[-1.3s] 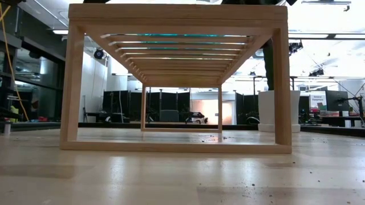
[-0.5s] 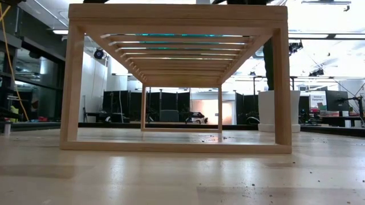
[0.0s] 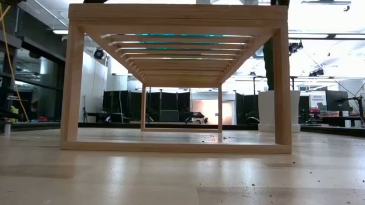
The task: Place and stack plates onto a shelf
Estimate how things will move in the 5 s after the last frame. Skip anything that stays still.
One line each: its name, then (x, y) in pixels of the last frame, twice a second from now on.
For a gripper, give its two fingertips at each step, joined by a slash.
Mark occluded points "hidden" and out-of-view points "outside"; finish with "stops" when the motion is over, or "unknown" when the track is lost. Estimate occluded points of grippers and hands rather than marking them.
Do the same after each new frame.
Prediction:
left gripper: (120, 15)/(125, 24) (115, 14)/(121, 23) (109, 13)/(116, 22) (104, 13)/(111, 22) (96, 21)/(104, 28) (90, 26)/(99, 33) (89, 28)/(98, 34) (89, 28)/(97, 35) (88, 29)/(97, 35) (88, 29)/(96, 35) (86, 40)/(94, 44)
right gripper: (257, 17)/(265, 24) (259, 16)/(267, 22) (261, 14)/(269, 21) (263, 13)/(271, 19) (263, 13)/(271, 19) (271, 15)/(278, 22) (285, 24)/(292, 32) (300, 35)/(307, 45) (309, 45)/(316, 58) (306, 56)/(314, 72) (306, 65)/(316, 79)

